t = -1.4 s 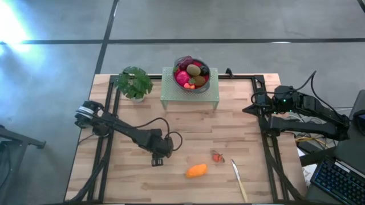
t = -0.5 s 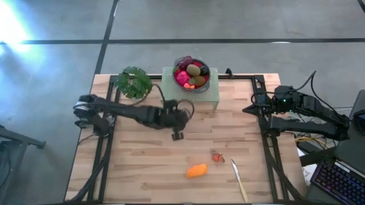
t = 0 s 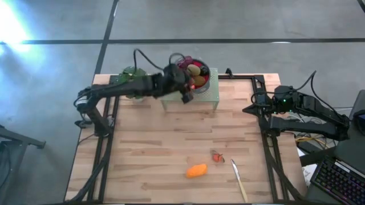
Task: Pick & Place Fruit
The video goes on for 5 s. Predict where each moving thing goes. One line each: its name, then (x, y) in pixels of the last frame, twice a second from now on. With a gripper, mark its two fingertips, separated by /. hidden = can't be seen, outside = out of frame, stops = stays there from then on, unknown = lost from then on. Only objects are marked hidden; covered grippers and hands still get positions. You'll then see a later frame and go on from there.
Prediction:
robot's left gripper: (188, 77)/(191, 83) (183, 64)/(187, 68) (182, 65)/(186, 69) (181, 65)/(185, 70) (181, 65)/(185, 70) (180, 64)/(185, 70) (179, 67)/(184, 74) (178, 96)/(181, 104) (181, 105)/(183, 113) (172, 105)/(173, 113) (171, 105)/(172, 114)
robot's right gripper: (242, 111)/(242, 111) (242, 111)/(242, 111) (242, 111)/(242, 111) (242, 111)/(242, 111) (242, 111)/(242, 111) (242, 111)/(242, 111) (242, 111)/(242, 111) (242, 111)/(242, 111) (239, 107)/(239, 107) (226, 111)/(226, 111) (223, 137)/(223, 134)

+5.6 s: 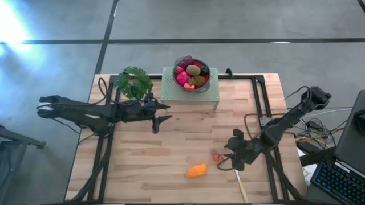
small red-orange fruit with leaves: (217, 157) (217, 157) (217, 157) (214, 143) (207, 103) (202, 68) (200, 62) stops
robot's left gripper: (170, 107)/(172, 115) (170, 107)/(172, 115) (170, 107)/(172, 115) (170, 107)/(172, 115) (171, 104)/(173, 113) (167, 93)/(171, 101) stops
robot's right gripper: (223, 155)/(224, 148) (221, 157)/(221, 152) (221, 155)/(221, 154) (219, 144)/(219, 144) (215, 99)/(215, 99) (209, 62)/(209, 62) (203, 56)/(203, 56) (202, 58)/(202, 58) (203, 61)/(203, 61) stops

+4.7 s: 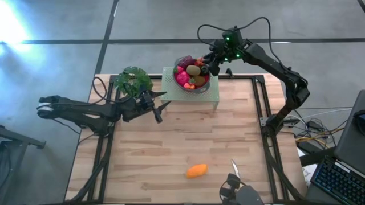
oblong orange fruit: (197, 171) (197, 171) (197, 171) (197, 171) (197, 171) (197, 171) (197, 172) (198, 158) (200, 121) (201, 84) (202, 78)
robot's right gripper: (202, 62)/(203, 59) (206, 65)/(207, 60) (205, 102)/(204, 94) (206, 138)/(204, 128) (204, 161)/(200, 149) (199, 176)/(195, 163) (198, 179)/(194, 168) (201, 170)/(199, 161) (198, 137)/(198, 128) (200, 91)/(204, 83) (200, 78)/(205, 71)

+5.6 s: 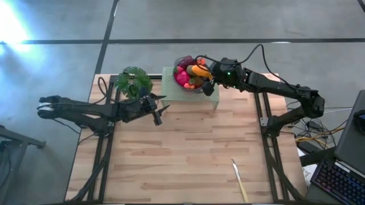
oblong orange fruit: (202, 71) (202, 72) (200, 75) (202, 75) (205, 76) (208, 77) (235, 96) (249, 106) stops
robot's right gripper: (200, 76)/(205, 70) (200, 76)/(205, 70) (198, 79)/(203, 72) (199, 79)/(205, 71) (198, 78)/(204, 68) (197, 77)/(203, 69) (204, 78)/(209, 70) (235, 89)/(240, 83) (244, 96)/(251, 92) (247, 98)/(259, 97) (245, 100)/(257, 101)

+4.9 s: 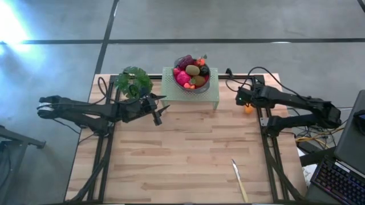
oblong orange fruit: (249, 106) (249, 106) (249, 106) (250, 105) (249, 99) (243, 87) (228, 78) (213, 73) (206, 71) (202, 70) (202, 70)
robot's right gripper: (246, 100)/(259, 101) (245, 99)/(255, 100) (244, 101)/(253, 102) (245, 102)/(252, 102) (242, 96)/(249, 95) (237, 82)/(244, 81) (221, 75)/(227, 71) (205, 74)/(210, 68) (197, 72)/(203, 66) stops

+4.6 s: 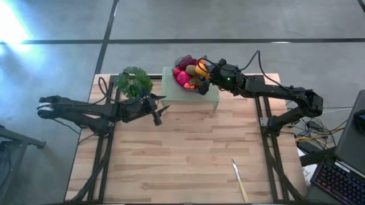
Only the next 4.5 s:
oblong orange fruit: (202, 70) (202, 70) (201, 69) (206, 74) (226, 85) (236, 87) (239, 85) stops
robot's right gripper: (196, 73)/(202, 67) (195, 73)/(200, 67) (195, 72)/(201, 65) (194, 72)/(201, 64) (198, 74)/(205, 65) (233, 82)/(241, 77) (241, 80)/(250, 78) (239, 81)/(249, 81) (236, 79)/(247, 81) (233, 80)/(243, 84)

